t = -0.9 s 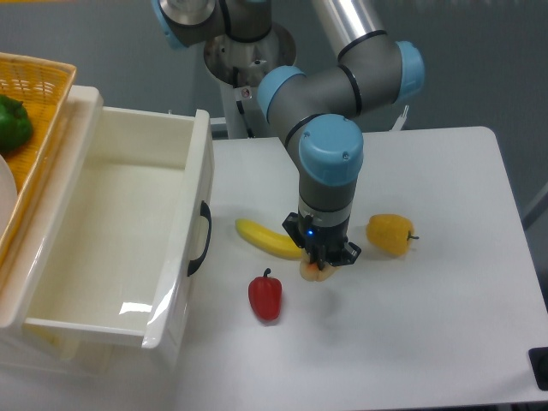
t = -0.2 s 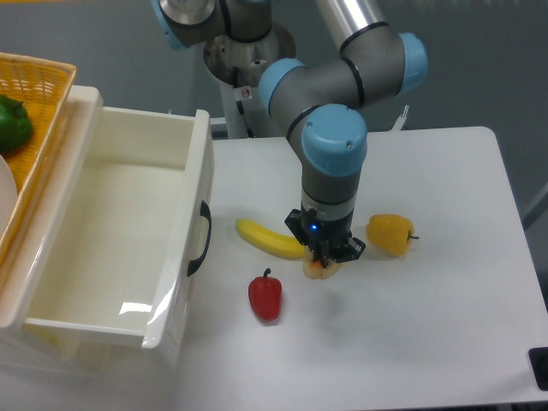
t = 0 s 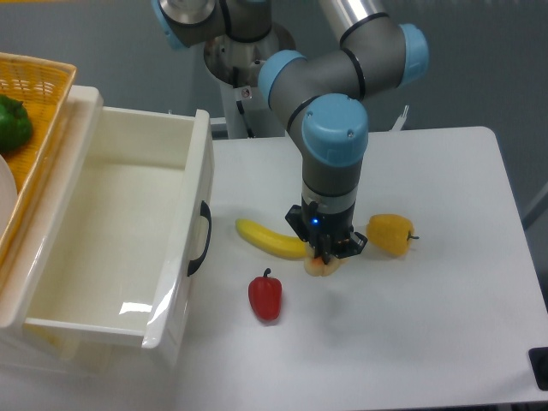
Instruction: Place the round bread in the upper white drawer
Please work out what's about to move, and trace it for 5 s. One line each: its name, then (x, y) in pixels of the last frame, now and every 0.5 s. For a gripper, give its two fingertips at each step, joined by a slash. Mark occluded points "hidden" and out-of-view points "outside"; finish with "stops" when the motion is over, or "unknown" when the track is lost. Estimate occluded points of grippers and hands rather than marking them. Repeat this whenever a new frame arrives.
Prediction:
round bread: (323, 259) (318, 246) (301, 237) (271, 217) (229, 192) (174, 184) (142, 182) (128, 187) (130, 217) (137, 246) (143, 249)
gripper: (324, 257)/(322, 255) (318, 244)/(316, 243) (303, 238)/(300, 237) (273, 219)/(268, 219) (236, 192)/(231, 191) (174, 184)/(169, 182) (140, 187)/(134, 185) (130, 192)/(122, 188) (132, 198)/(106, 187) (135, 203)/(94, 185) (132, 202)/(90, 184)

